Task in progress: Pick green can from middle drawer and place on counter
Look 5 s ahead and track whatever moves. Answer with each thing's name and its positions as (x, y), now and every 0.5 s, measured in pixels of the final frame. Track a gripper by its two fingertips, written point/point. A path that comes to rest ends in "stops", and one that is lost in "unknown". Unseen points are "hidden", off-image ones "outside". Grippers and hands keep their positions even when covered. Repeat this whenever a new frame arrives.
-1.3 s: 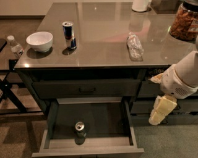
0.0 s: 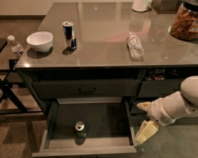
robot gripper: (136, 143)/(137, 105) (136, 143)/(137, 105) (130, 143)/(133, 108) (123, 144)/(127, 111) (121, 145)/(125, 113) (115, 144)/(121, 114) (106, 140)/(113, 111) (104, 141)/(110, 112) (97, 142)/(104, 114) (95, 143)/(102, 115) (91, 143)/(97, 116)

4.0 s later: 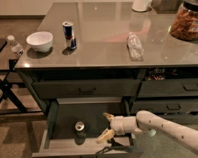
robot gripper: (97, 142)/(104, 114) (95, 143)/(102, 115) (91, 143)/(97, 116) (88, 143)/(93, 116) (85, 141)/(91, 114) (83, 138)/(89, 113) (82, 139)/(88, 113) (81, 139)/(88, 113) (79, 140)/(85, 114) (75, 141)/(81, 116) (74, 140)/(80, 118)

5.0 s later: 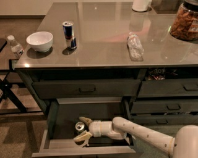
green can: (81, 130) (81, 130) (81, 130) (80, 129) (78, 127) (77, 121) (77, 118) (78, 116) (79, 113) (80, 110) (82, 103)
robot gripper: (74, 140)/(80, 118) (74, 137)/(79, 120) (74, 135)/(78, 122) (73, 133)/(77, 122) (71, 131)/(75, 120) (69, 123)/(74, 112) (69, 119)/(74, 108) (70, 117)/(75, 106) (70, 114)/(75, 104) (70, 111)/(76, 100) (72, 104)/(78, 93)

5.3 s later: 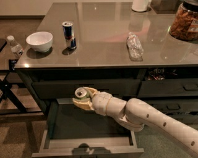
green can: (83, 98) (83, 97) (86, 88) (88, 78) (87, 74) (87, 59) (88, 44) (91, 41) (96, 35) (96, 35) (99, 36)
robot gripper: (73, 100)/(80, 88) (73, 98)/(80, 87) (75, 88)/(83, 77) (76, 78)/(85, 67) (76, 74)/(84, 62) (75, 60)/(84, 47) (75, 46)/(86, 31) (79, 41)/(90, 27) (84, 35)/(95, 22) (85, 34)/(96, 23) (88, 34)/(99, 24)

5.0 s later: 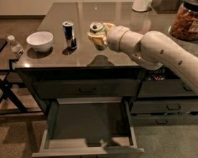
green can: (99, 36) (101, 37) (104, 37) (104, 38) (104, 39) (103, 40) (102, 41) stops
robot gripper: (88, 34)/(99, 24) (91, 34)/(101, 25) (94, 35)/(104, 26) (95, 36)/(105, 28) (95, 37)/(105, 29) (94, 37)/(104, 30) (93, 37)/(103, 31) (93, 38)/(103, 32) (93, 38)/(103, 32) (93, 38)/(103, 32) (91, 42)/(108, 31)

